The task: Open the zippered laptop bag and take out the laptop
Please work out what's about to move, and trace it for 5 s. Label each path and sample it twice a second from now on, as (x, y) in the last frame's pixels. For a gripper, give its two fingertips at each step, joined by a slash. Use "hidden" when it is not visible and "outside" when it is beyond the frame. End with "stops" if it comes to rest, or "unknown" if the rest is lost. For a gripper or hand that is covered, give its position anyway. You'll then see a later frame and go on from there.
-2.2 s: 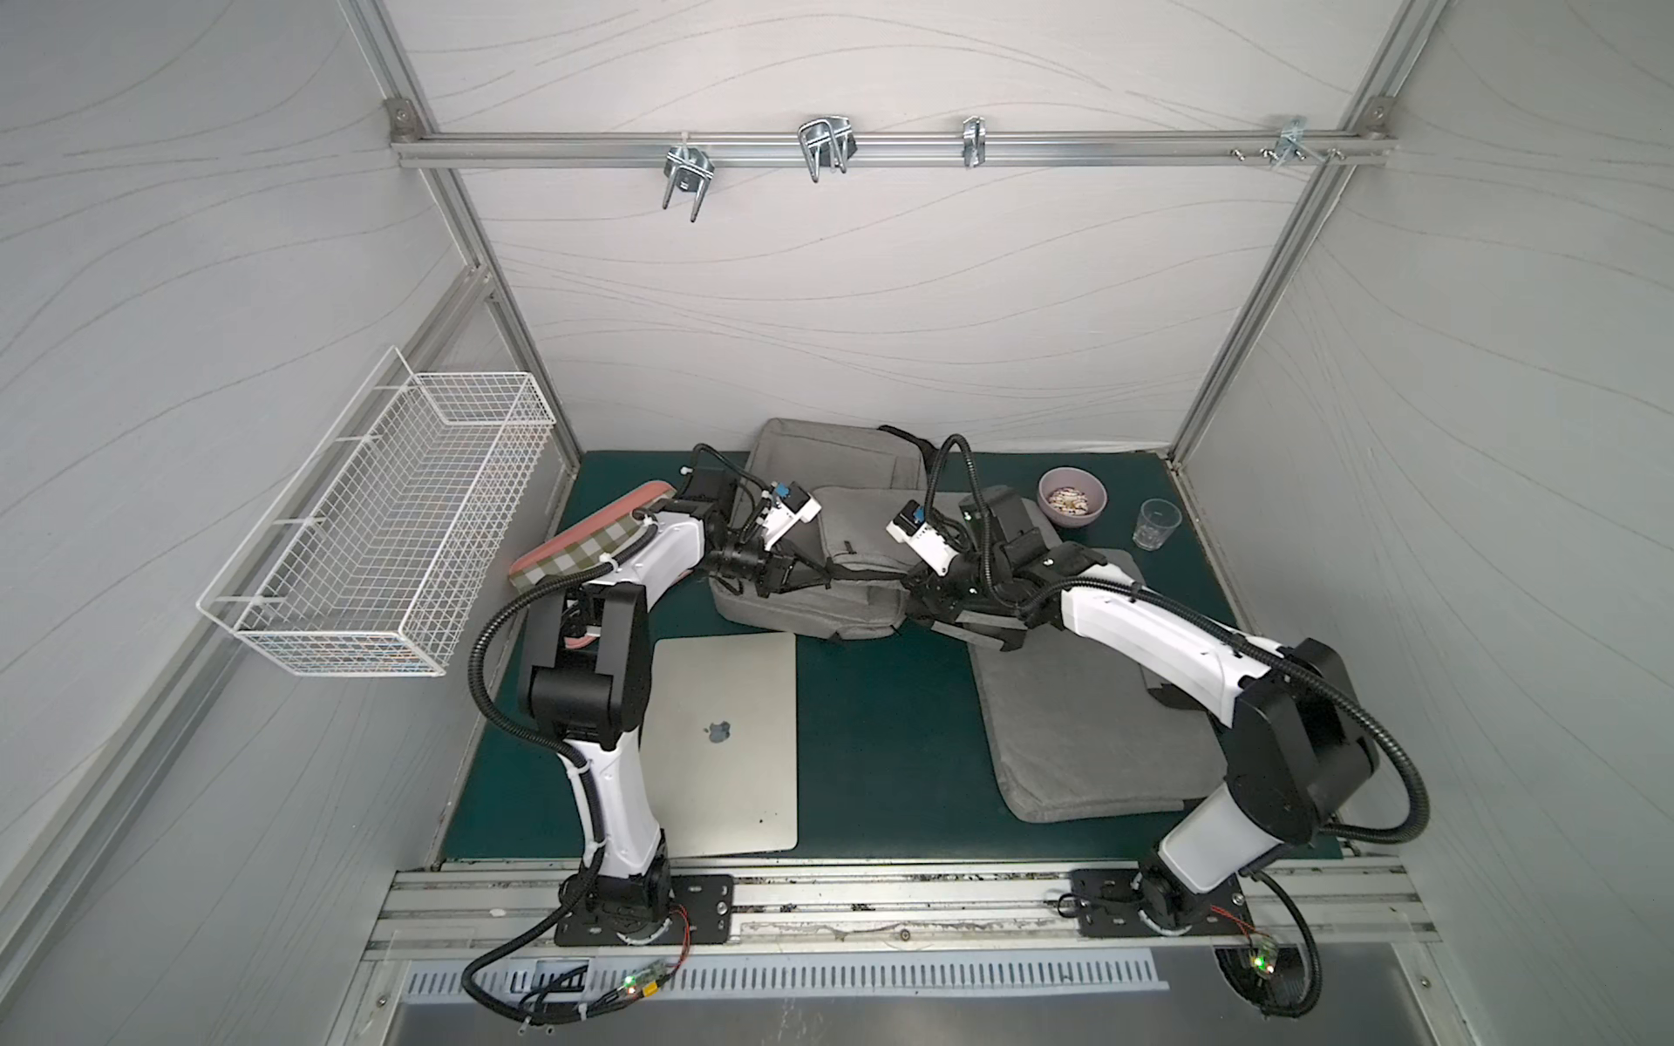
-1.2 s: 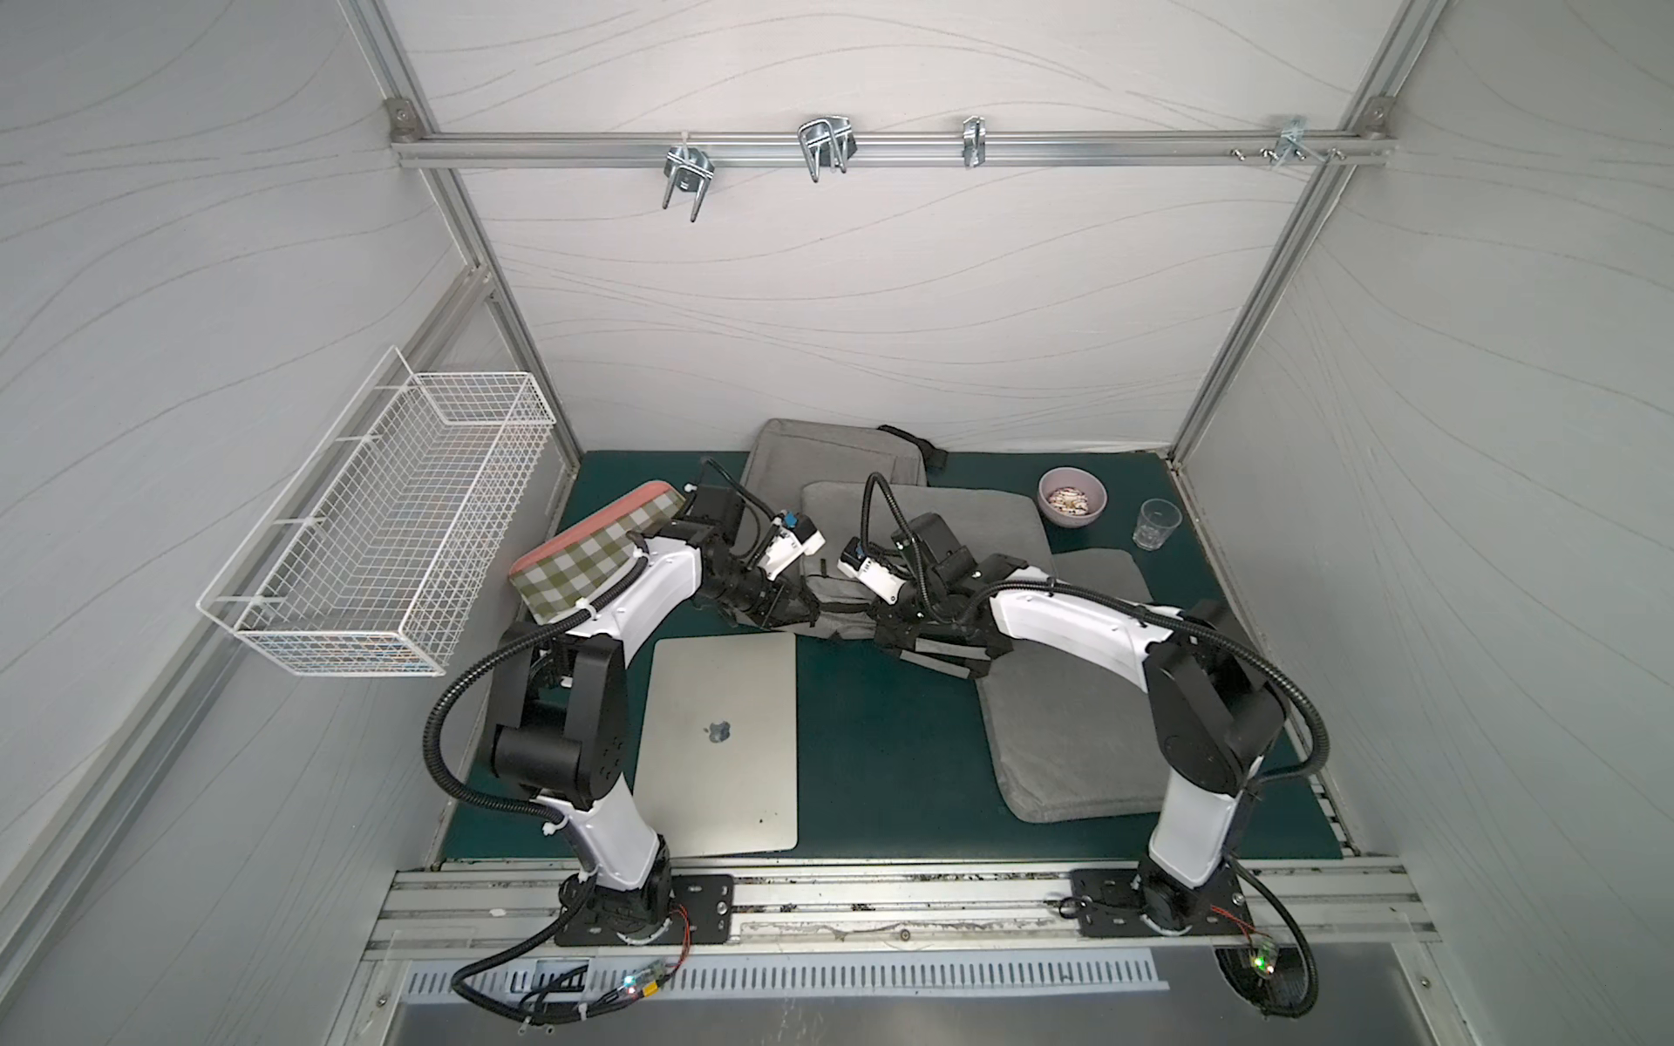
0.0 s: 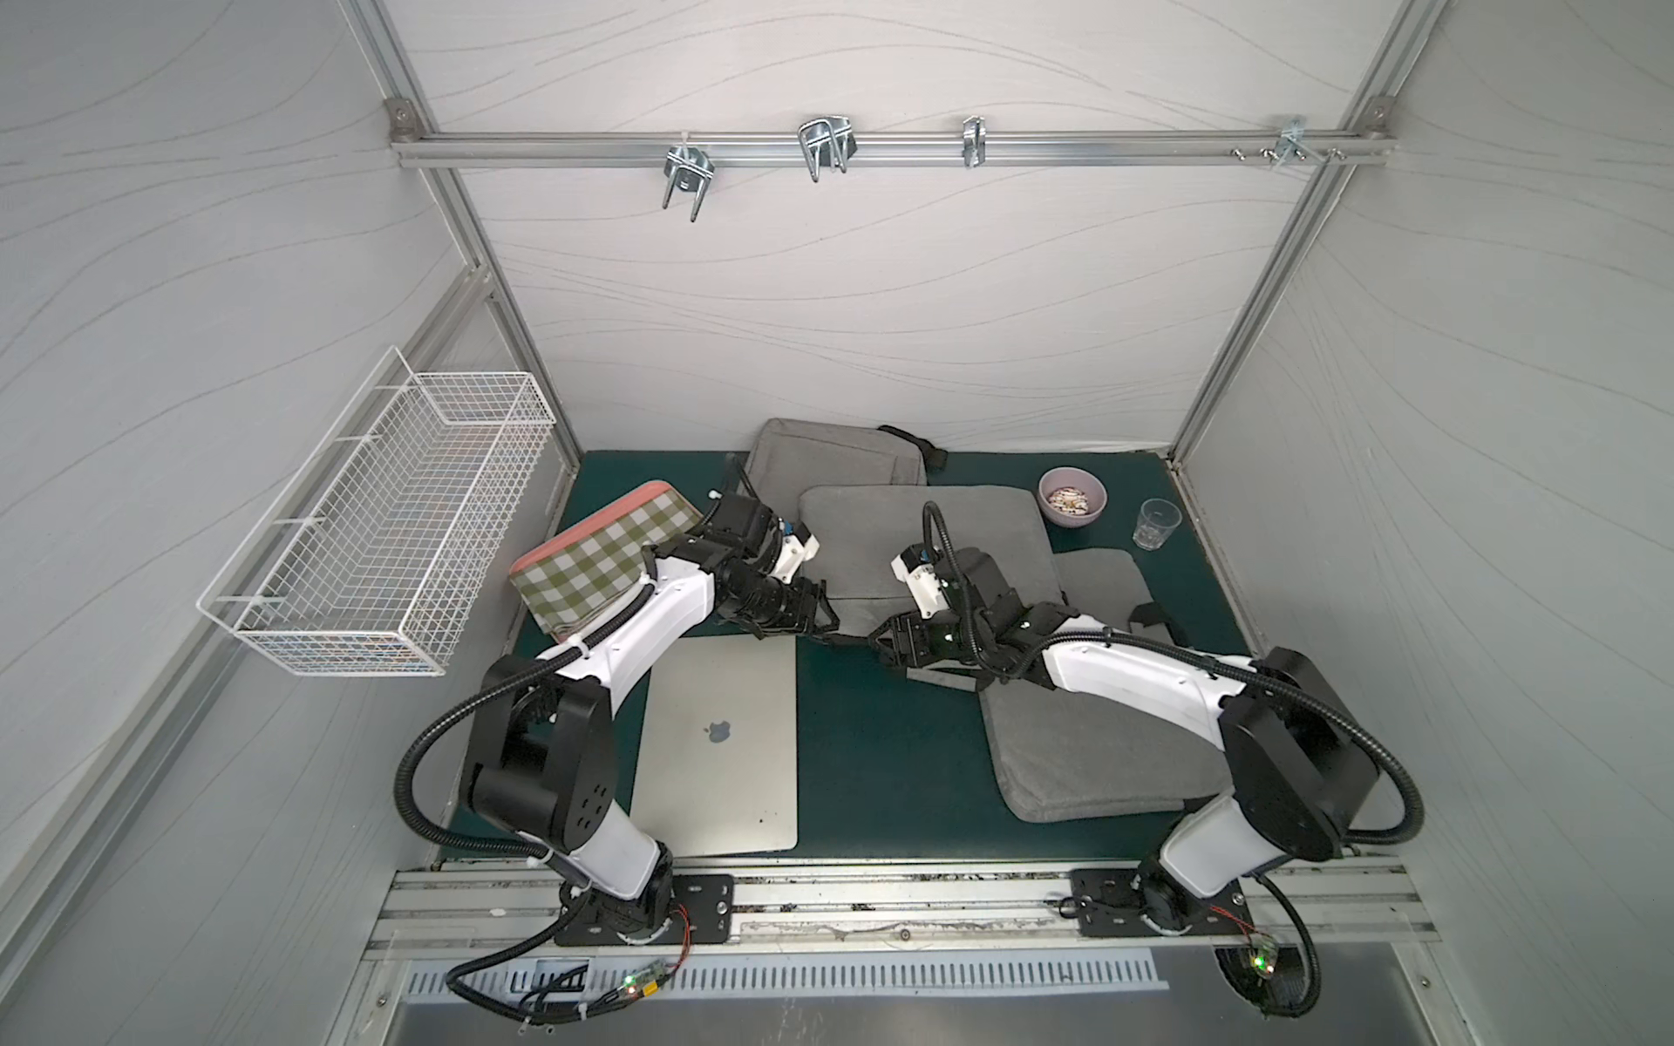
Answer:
robot's left gripper: (812, 626)/(836, 625) (792, 623)/(814, 609) (807, 615)/(819, 604) (814, 611)/(816, 610) (814, 610)/(815, 610) (810, 605)/(811, 605) stops
robot's right gripper: (869, 641)/(895, 633) (829, 666)/(851, 661) (814, 655)/(834, 652) (818, 650)/(827, 649) (829, 650)/(830, 650) (853, 651)/(854, 651) (914, 641)/(914, 641) (919, 654)/(920, 653) (860, 669)/(876, 664) (855, 647)/(874, 641) (849, 638)/(863, 636)

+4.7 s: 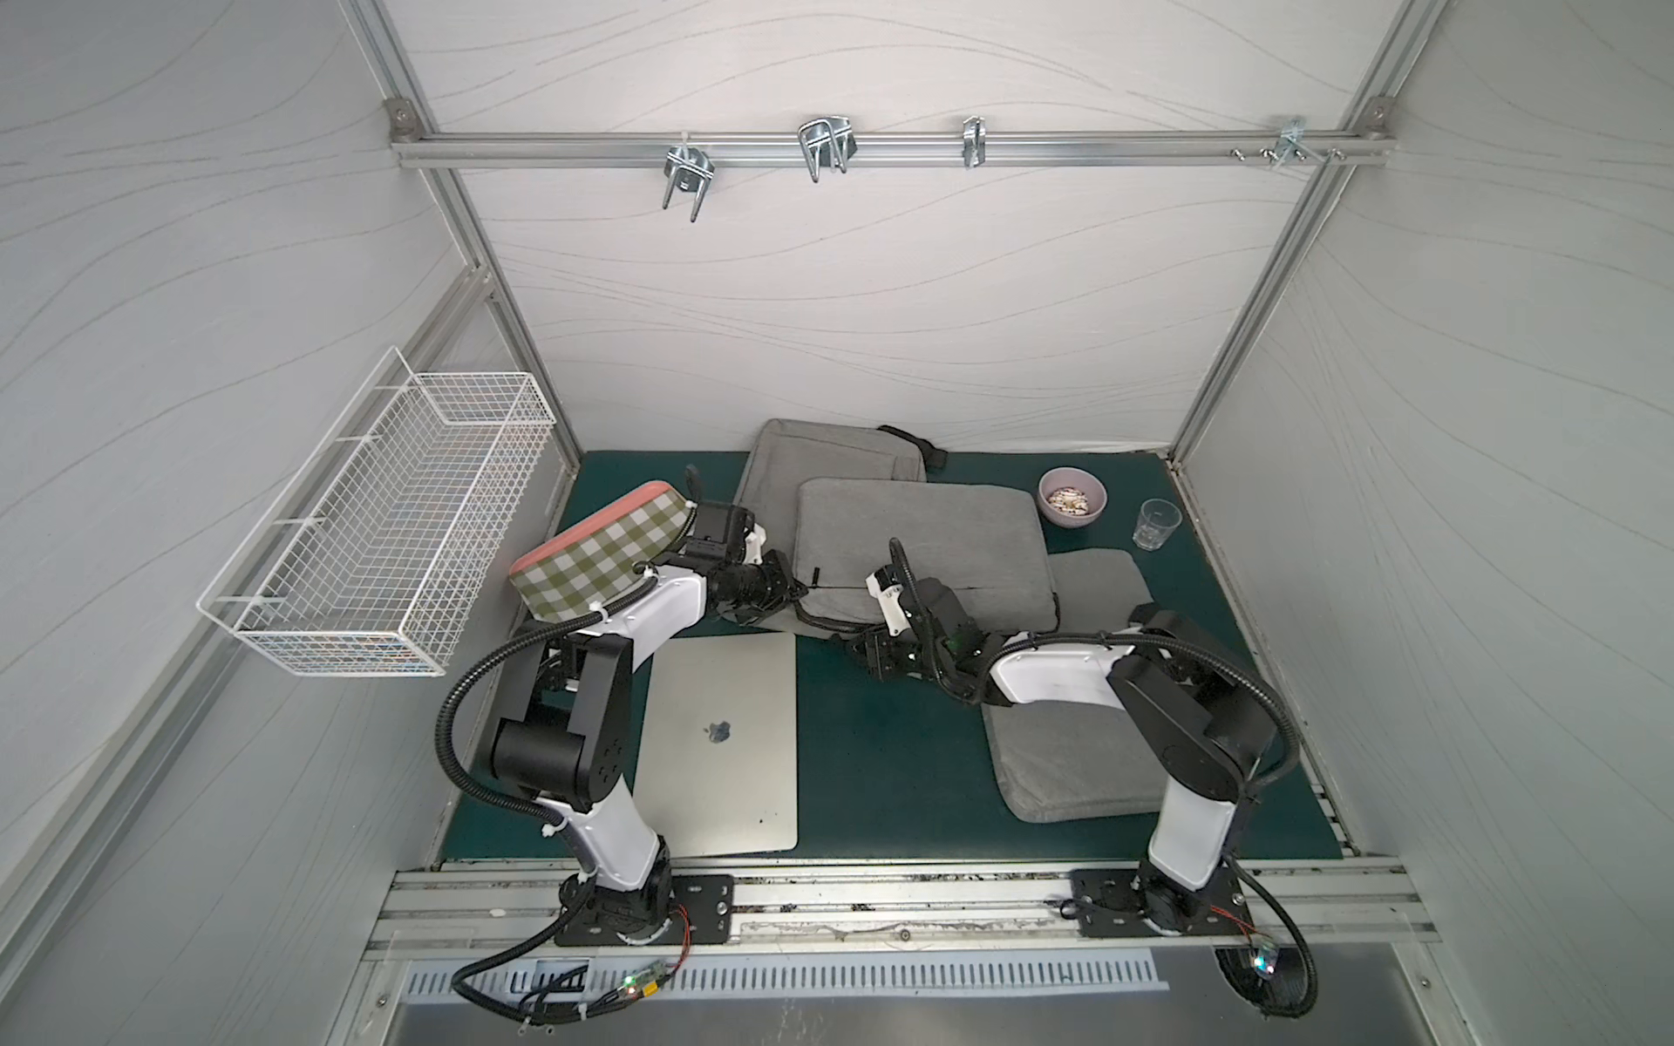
robot's left gripper: (805, 594)/(806, 594) (806, 594)/(807, 593) (807, 596)/(808, 595) (810, 593)/(811, 593) (811, 590)/(811, 590) (805, 589)/(806, 589) (806, 590)/(807, 589) (798, 597)/(804, 593) (782, 588)/(807, 583) (842, 608)/(860, 643) (868, 613)/(872, 650)
robot's right gripper: (850, 643)/(868, 638) (855, 636)/(862, 635) (869, 636)/(869, 635) (910, 636)/(910, 636) (965, 633)/(966, 633) (1043, 630)/(1044, 630) (1079, 616)/(1080, 616) (1071, 616)/(1077, 616) (1045, 596)/(1078, 597) (1015, 623)/(1058, 631) (1015, 631)/(1059, 641)

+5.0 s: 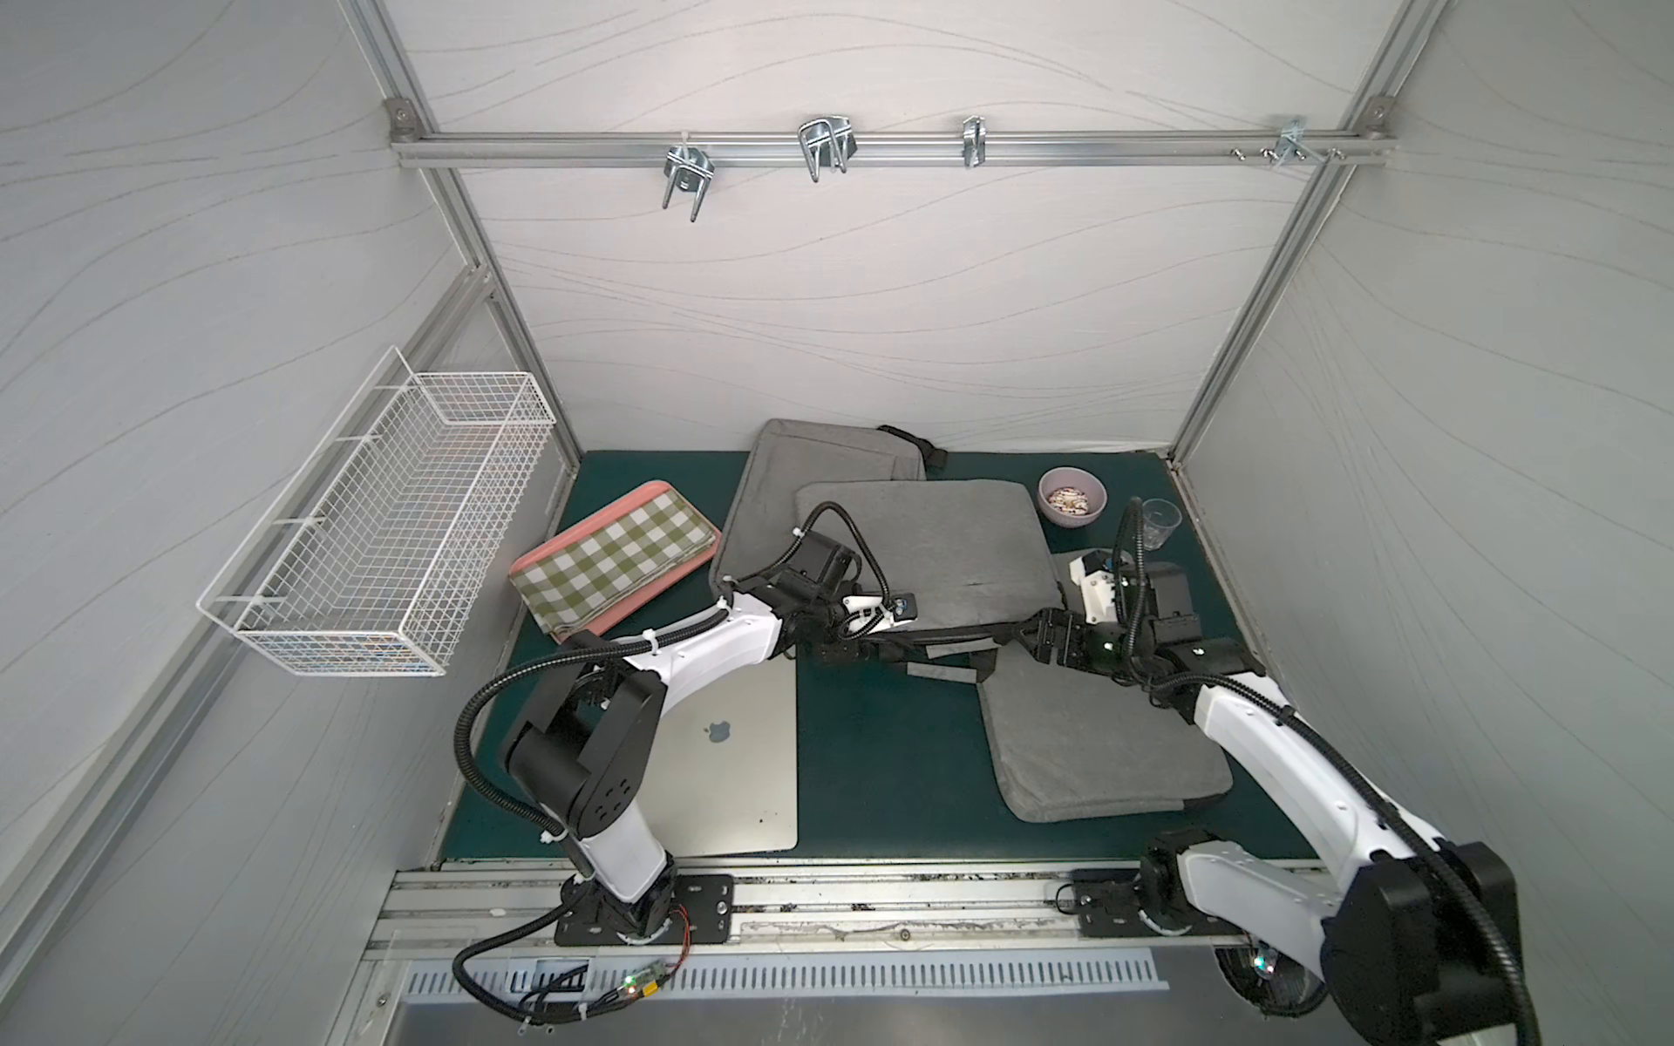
robot's left gripper: (868, 613)/(872, 650) (871, 604)/(878, 634) (875, 597)/(884, 626) (877, 614)/(878, 620) (884, 590)/(884, 590) (891, 540)/(891, 540) stops
robot's right gripper: (1015, 631)/(1059, 641) (1016, 637)/(1060, 647) (1018, 637)/(1062, 648) (1017, 637)/(1061, 648) (1009, 631)/(1043, 656) (988, 620)/(1006, 648) (957, 589)/(966, 611) (936, 573)/(940, 597) (920, 550)/(919, 572) stops

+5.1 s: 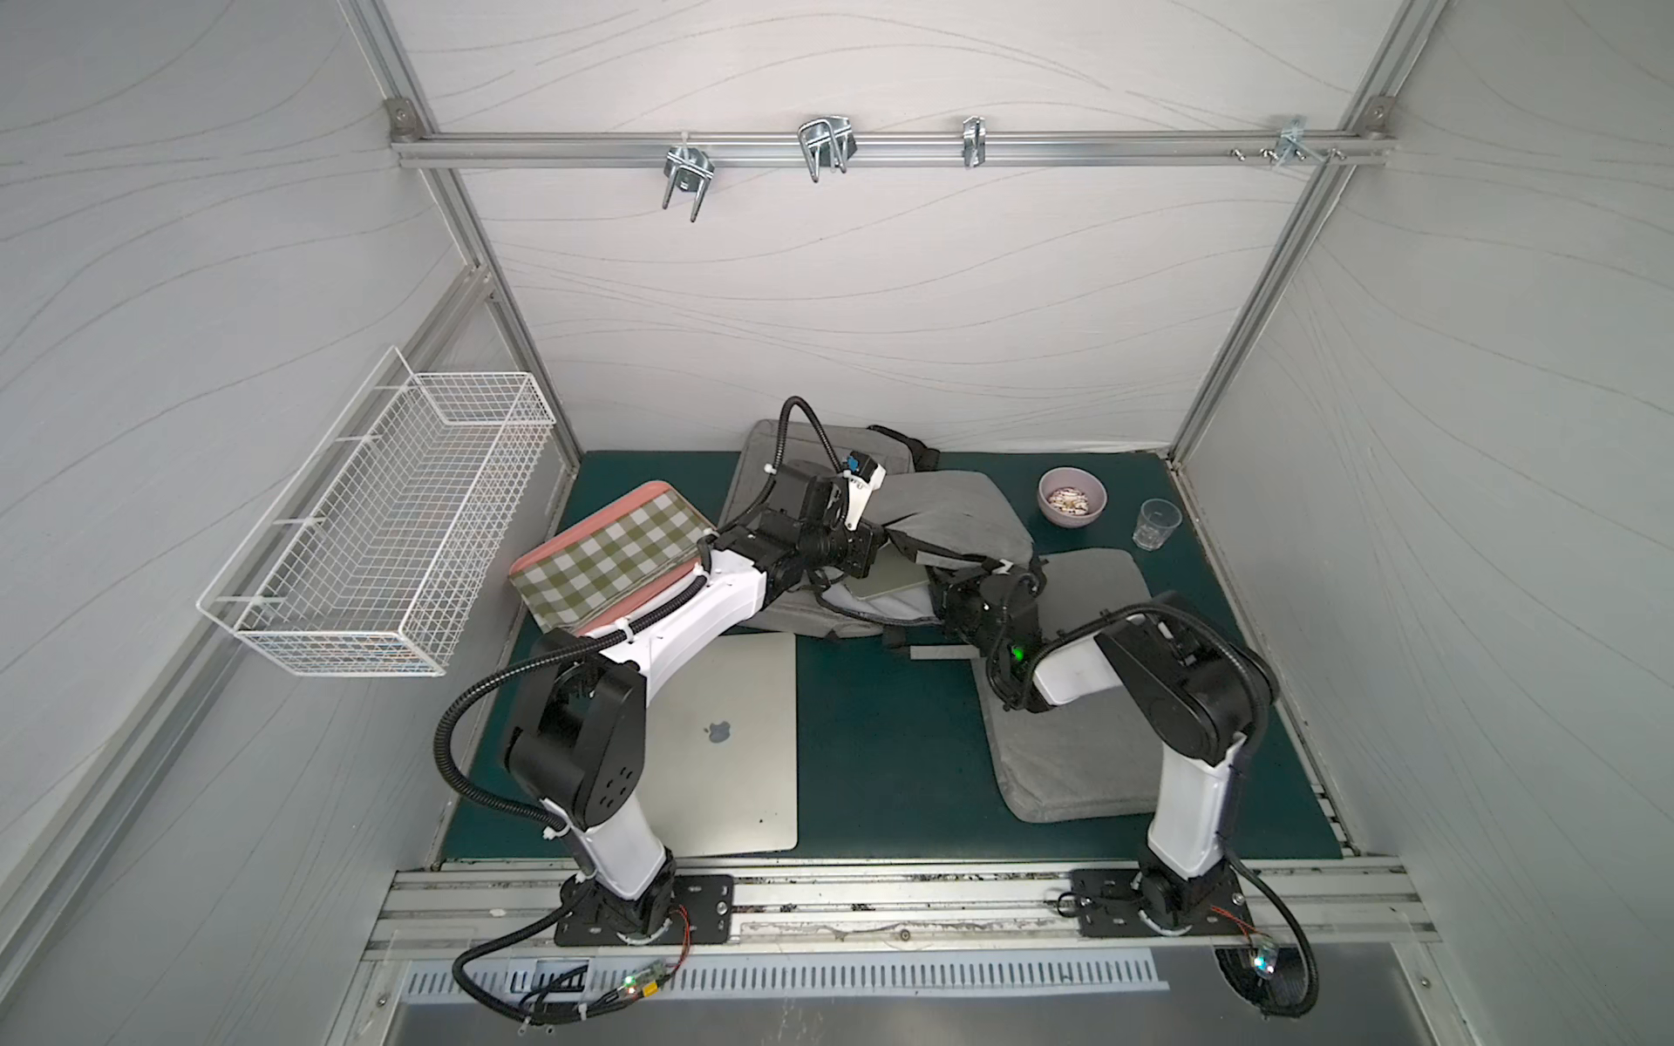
silver laptop: (913, 544) (932, 569) (952, 591) (983, 626) (971, 659) (948, 692) (925, 726) (902, 732) (884, 732) stops
robot's right gripper: (926, 566)/(925, 572) (927, 598)/(928, 605) (959, 629)/(960, 635) (1004, 652)/(1006, 658) (1023, 666)/(1025, 672) (1023, 695)/(1026, 698) (979, 729)/(982, 731) (950, 736)/(953, 739) (934, 727)/(937, 729) (933, 730)/(936, 732) (940, 741)/(950, 745)

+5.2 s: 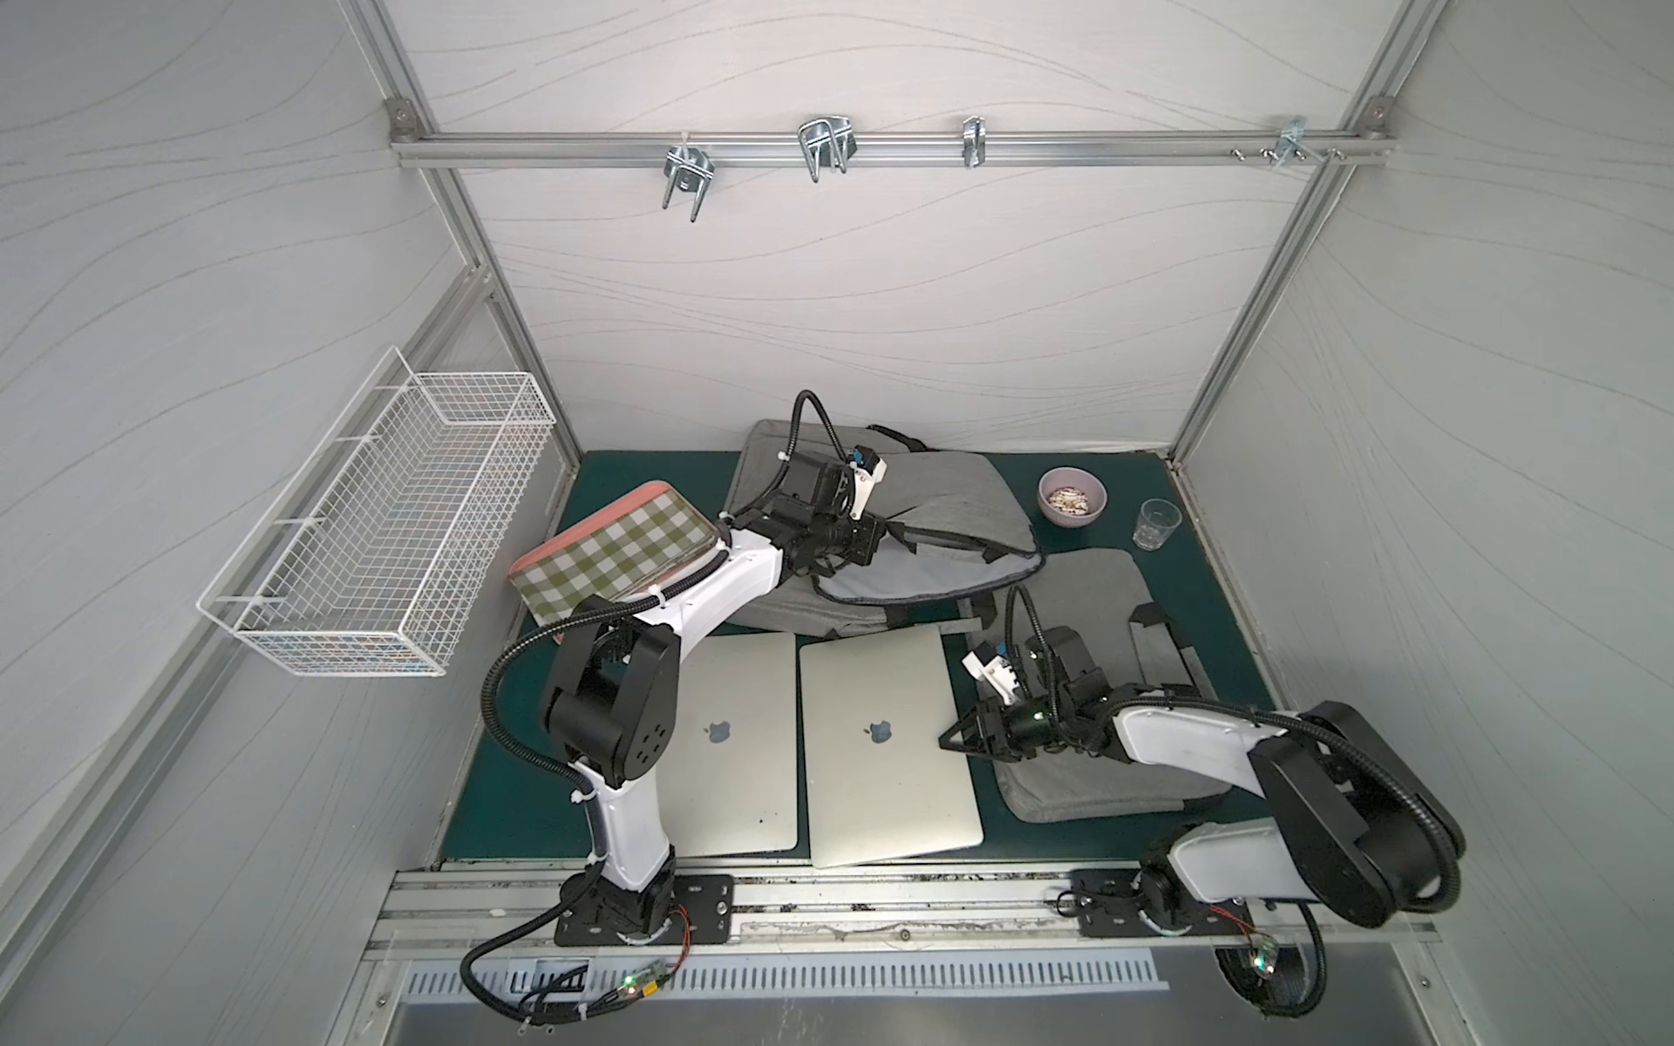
grey zippered laptop bag: (916, 526) (916, 526) (916, 526) (911, 542) (905, 552) (900, 552) (897, 552) (896, 550) (888, 543) (856, 525) (837, 523)
robot's left gripper: (882, 529)/(882, 529) (883, 528)/(883, 528) (883, 530)/(883, 530) (881, 567)/(881, 567) (871, 614)/(889, 627) (803, 557)/(839, 563) (755, 549)/(791, 538) (763, 528)/(792, 517) (779, 524)/(779, 524) (746, 536)/(746, 536) (752, 611)/(752, 611)
robot's right gripper: (940, 745)/(952, 748) (943, 761)/(958, 761) (951, 759)/(973, 757) (970, 651)/(1006, 673) (971, 598)/(1000, 637) (942, 590)/(970, 632) (921, 591)/(940, 623) (933, 600)/(941, 615) (937, 602)/(942, 610) (927, 546)/(931, 551) (900, 519)/(907, 523)

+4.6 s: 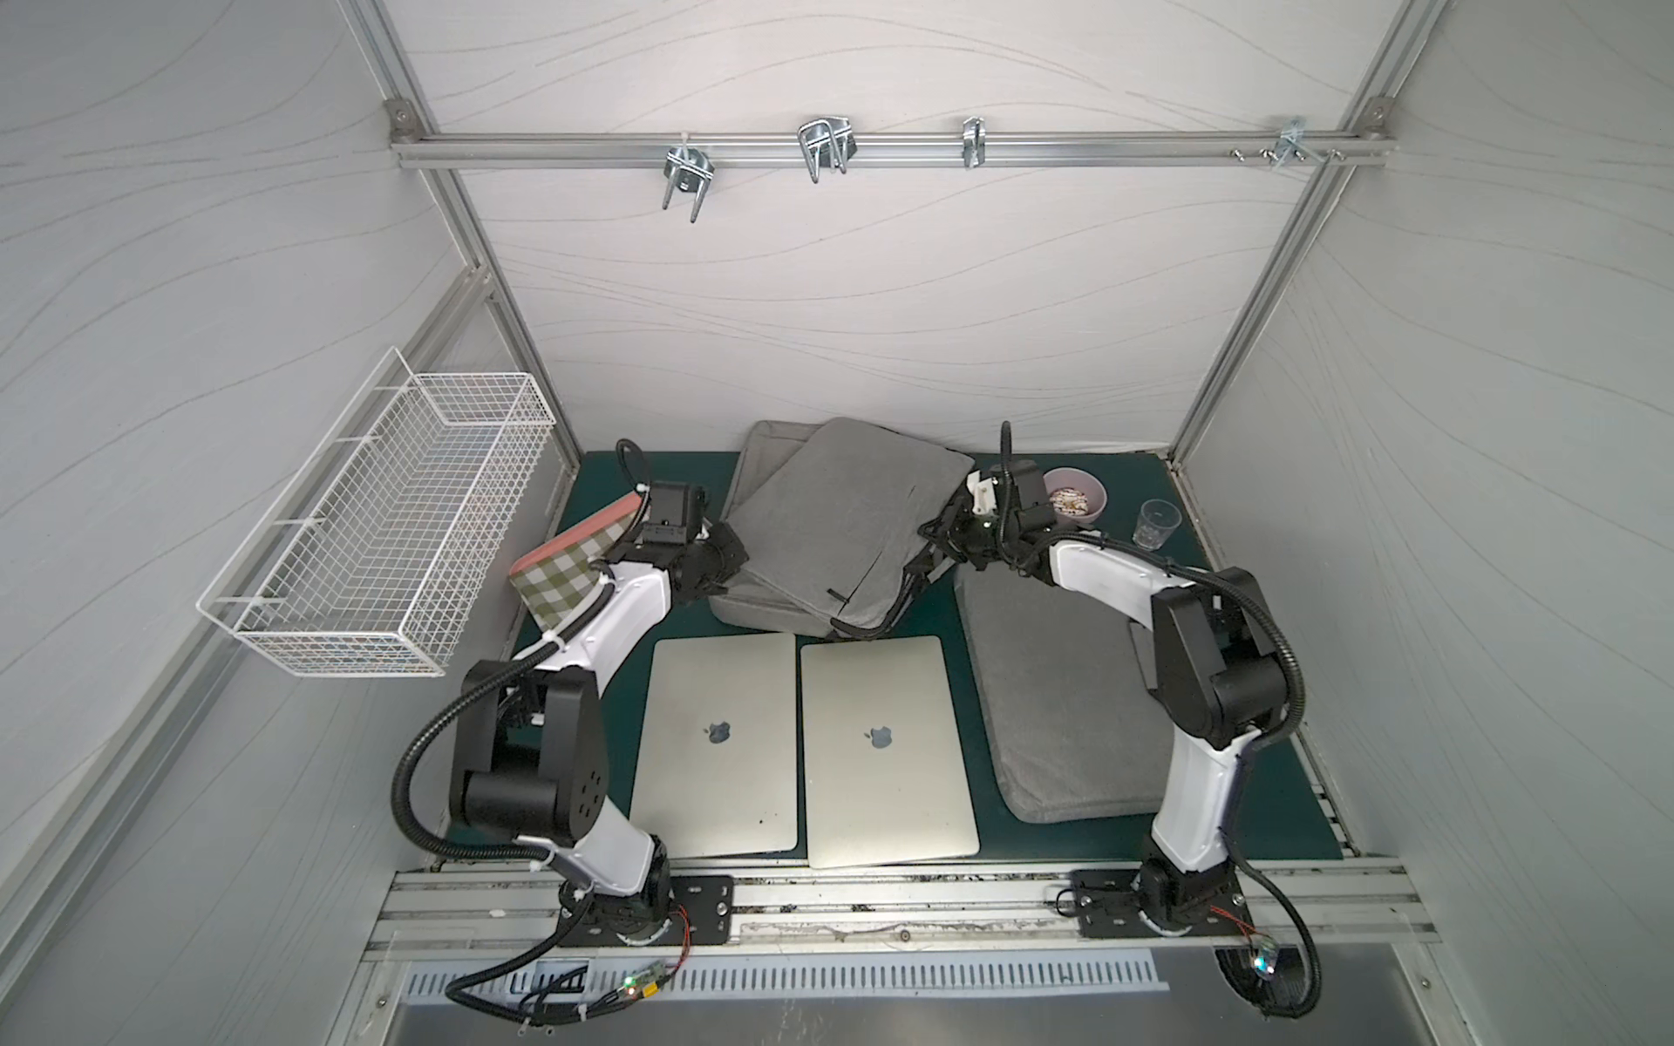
robot's left gripper: (739, 558)/(739, 558) (757, 616)/(757, 616) (761, 601)/(761, 601) (747, 596)/(747, 596) (745, 596)/(745, 596) (735, 607)/(755, 579) (789, 628)/(827, 606) (901, 661)/(937, 654) (951, 687)/(987, 686) (966, 712)/(1003, 714) (982, 726)/(1020, 730)
robot's right gripper: (917, 529)/(922, 534) (897, 513)/(905, 519) (885, 493)/(907, 507) (883, 468)/(920, 482) (933, 476)/(975, 491) (1047, 547)/(1099, 568) (1139, 632)/(1199, 666) (1169, 682)/(1220, 719) (1190, 719)/(1227, 756) (1194, 726)/(1233, 766) (1184, 721)/(1219, 759)

